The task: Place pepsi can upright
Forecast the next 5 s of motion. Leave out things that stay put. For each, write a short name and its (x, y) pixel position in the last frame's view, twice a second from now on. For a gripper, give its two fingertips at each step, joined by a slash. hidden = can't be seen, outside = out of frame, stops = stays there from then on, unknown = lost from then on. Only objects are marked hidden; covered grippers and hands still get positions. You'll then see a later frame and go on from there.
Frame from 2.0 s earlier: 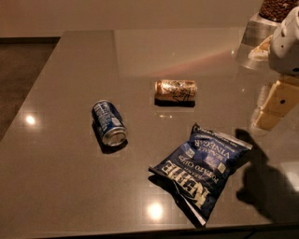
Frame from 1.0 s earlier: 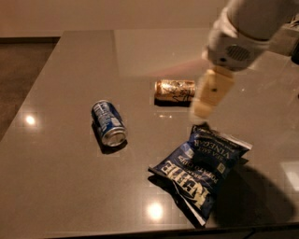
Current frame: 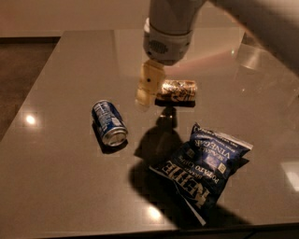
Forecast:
blue pepsi can: (109, 123) (109, 123) (109, 123) (109, 123) (109, 123) (109, 123) (110, 123) (110, 123) (110, 123) (111, 121) (112, 110)
robot gripper: (142, 108)/(171, 56) (134, 108)/(168, 59) (127, 108)/(166, 62) (116, 111)/(160, 68) (100, 121)/(148, 78) (85, 125)/(136, 86) (78, 129)/(131, 93) (76, 131)/(130, 99) (84, 131)/(123, 107) (90, 126)/(118, 105) (93, 113)/(116, 94)

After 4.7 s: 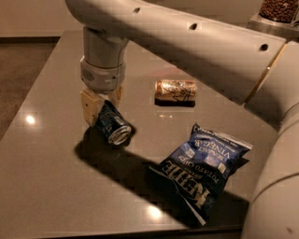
blue pepsi can: (111, 121) (111, 107) (110, 98) (114, 89) (120, 82) (125, 81) (129, 82) (131, 83) (134, 86) (134, 91) (137, 95)
robot gripper: (93, 124)/(117, 104) (93, 109)/(114, 90) (92, 96)/(108, 80) (98, 86)/(112, 72) (104, 78)/(118, 65) (109, 79)/(122, 63) (114, 81)/(127, 62) (117, 83)/(131, 62) (121, 86)/(133, 65) (124, 93)/(135, 69) (126, 97)/(138, 74)

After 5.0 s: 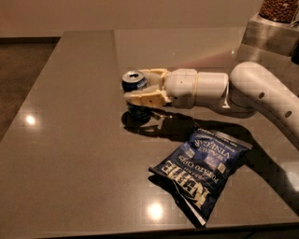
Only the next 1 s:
robot gripper: (126, 97)/(138, 74) (127, 100)/(139, 75) (127, 104)/(139, 73)

